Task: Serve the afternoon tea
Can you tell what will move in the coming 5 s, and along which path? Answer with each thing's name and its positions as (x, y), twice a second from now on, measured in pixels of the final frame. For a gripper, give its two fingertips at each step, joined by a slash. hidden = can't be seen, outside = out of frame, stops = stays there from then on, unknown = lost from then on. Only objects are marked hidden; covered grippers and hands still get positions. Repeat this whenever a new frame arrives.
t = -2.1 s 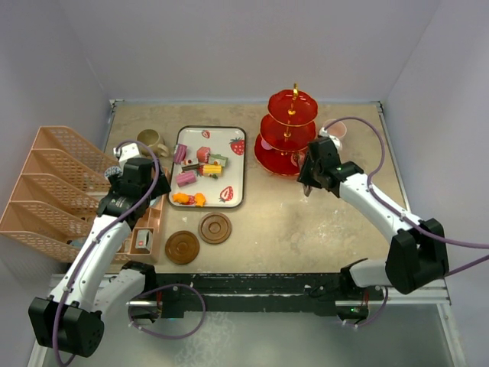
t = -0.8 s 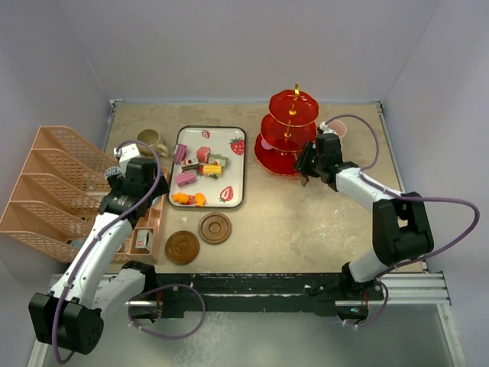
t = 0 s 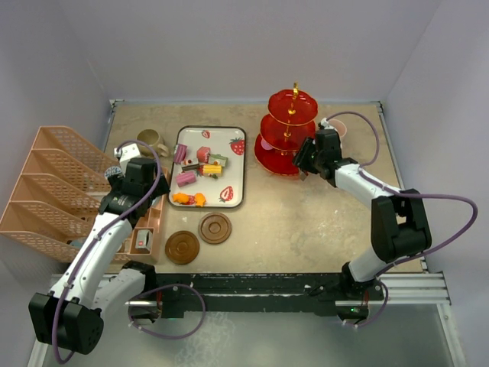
metal tongs: (300, 161) (300, 163) (301, 169) (302, 178) (293, 180) (276, 177) (251, 176) (229, 167) (218, 164) (208, 161) (208, 157)
robot's left gripper: (132, 194)/(159, 184) (133, 194)/(161, 184) (133, 194)/(161, 184) (134, 194)/(162, 184) (130, 193)/(158, 182) (126, 193)/(154, 181) (119, 189)/(148, 176) stops
robot's right gripper: (293, 160)/(301, 163) (294, 161)/(302, 164) (297, 168)/(304, 171) (298, 175)/(306, 178) (293, 188)/(300, 190) (276, 186)/(283, 186) (252, 184)/(260, 182) (230, 176)/(238, 174) (220, 176)/(227, 174) (210, 168)/(217, 167) (209, 162)/(216, 160)

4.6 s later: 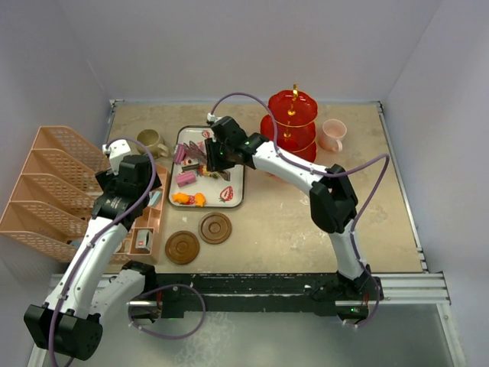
metal tongs: (207, 161) (208, 156) (216, 151) (224, 140) (224, 143) (222, 145) (219, 144) (217, 146) (215, 146) (217, 146) (221, 147)
pink triangular cake slice: (201, 149) (203, 145) (207, 142) (209, 139) (209, 139) (209, 139) (209, 139) (209, 139) (208, 139) (209, 138) (213, 137)
robot's right gripper: (209, 168)/(216, 167) (211, 161)/(218, 159) (216, 161)/(223, 159) (226, 145)/(235, 144) (225, 150)/(234, 150) (223, 152)/(233, 153) (219, 147)/(229, 148) (217, 153)/(228, 153) (214, 153)/(225, 152) (217, 155)/(226, 153) (223, 155)/(230, 154)

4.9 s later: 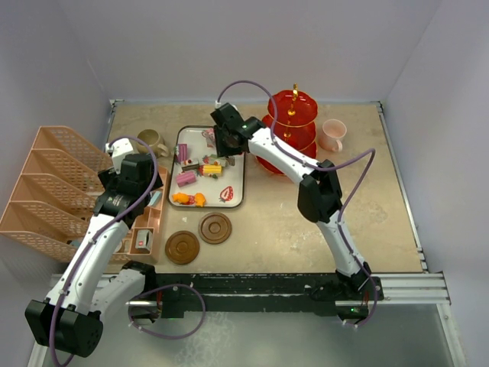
metal tongs: (219, 147) (229, 148) (241, 157) (254, 169) (280, 196) (294, 189) (290, 183) (284, 177) (284, 177) (278, 174) (265, 171)
pink triangular cake slice: (211, 138) (220, 136) (229, 141) (238, 149) (264, 177) (286, 169) (282, 166) (277, 163) (276, 163) (277, 162) hidden
robot's left gripper: (120, 188)/(149, 177) (120, 188)/(149, 177) (121, 188)/(150, 177) (122, 188)/(151, 177) (124, 188)/(153, 178) (128, 188)/(157, 179) stops
robot's right gripper: (220, 155)/(228, 154) (228, 154)/(235, 153) (245, 169)/(252, 168) (255, 178)/(262, 178) (280, 204)/(287, 205) (292, 196)/(299, 198) (285, 184)/(292, 187) (280, 182)/(289, 185) (280, 180)/(289, 184) (281, 182)/(290, 185) (271, 184)/(280, 186)

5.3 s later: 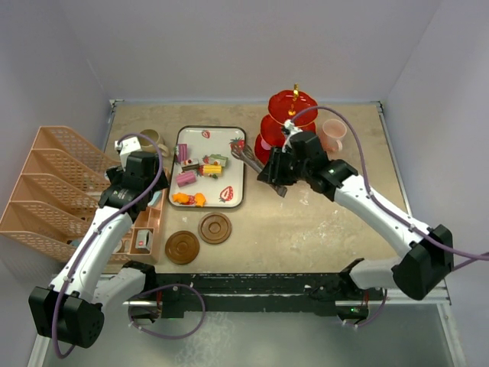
metal tongs: (258, 170) (236, 166) (214, 163) (198, 160) (207, 155) (208, 150) (207, 145) (205, 151) stops
purple layered cake: (182, 153) (182, 153) (182, 153) (183, 152) (190, 148) stops
robot's right gripper: (258, 178)/(266, 178) (205, 168)/(213, 167) (192, 171)/(200, 170) (201, 167)/(208, 166) (210, 164)/(218, 164) (210, 155)/(218, 154) (208, 153)/(217, 150) (208, 158)/(217, 155) (207, 160)/(217, 156) stops

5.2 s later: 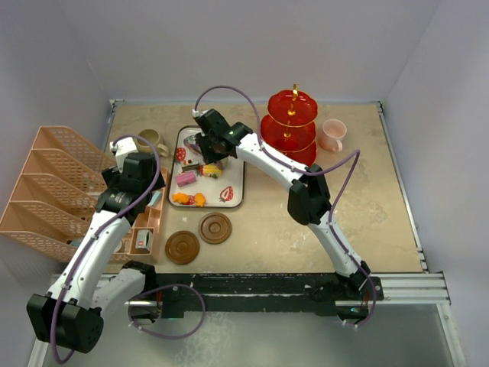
metal tongs: (203, 151) (203, 151) (203, 151) (206, 152) (209, 152) (211, 152) (210, 150) (212, 148) (219, 146) (235, 160) (262, 188)
purple layered cake: (193, 145) (193, 145) (193, 145) (195, 144) (197, 143) (199, 142) (200, 141) (201, 138) (205, 133) (212, 142) (234, 170)
robot's right gripper: (206, 161)/(213, 158) (206, 161)/(214, 158) (206, 160)/(213, 157) (208, 160)/(214, 158) (213, 163)/(221, 160) (214, 161)/(222, 158) (214, 159)/(221, 157) (214, 157)/(220, 155) (223, 156)/(229, 155) (239, 170)/(245, 169) (270, 204)/(276, 203)

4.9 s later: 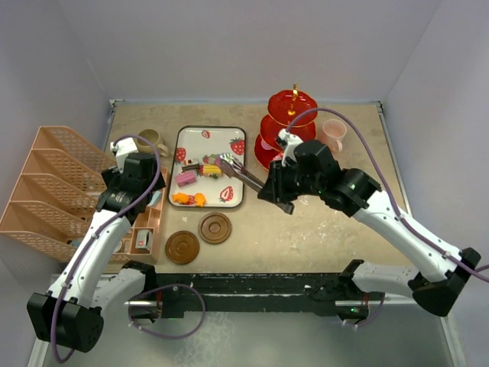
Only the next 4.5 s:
metal tongs: (255, 183) (292, 211) (301, 203) (311, 186) (310, 177) (307, 175) (306, 174) (306, 174) (304, 178) (301, 185)
purple layered cake: (225, 165) (271, 192) (289, 187) (302, 168) (304, 162) (300, 162) stops
robot's right gripper: (260, 194)/(266, 193) (294, 220)/(301, 220) (300, 211)/(307, 212) (312, 194)/(319, 196) (306, 184)/(313, 185) (303, 183)/(310, 184) (302, 182)/(311, 183) (302, 181)/(312, 181) (302, 183)/(311, 183) (298, 191)/(307, 191)

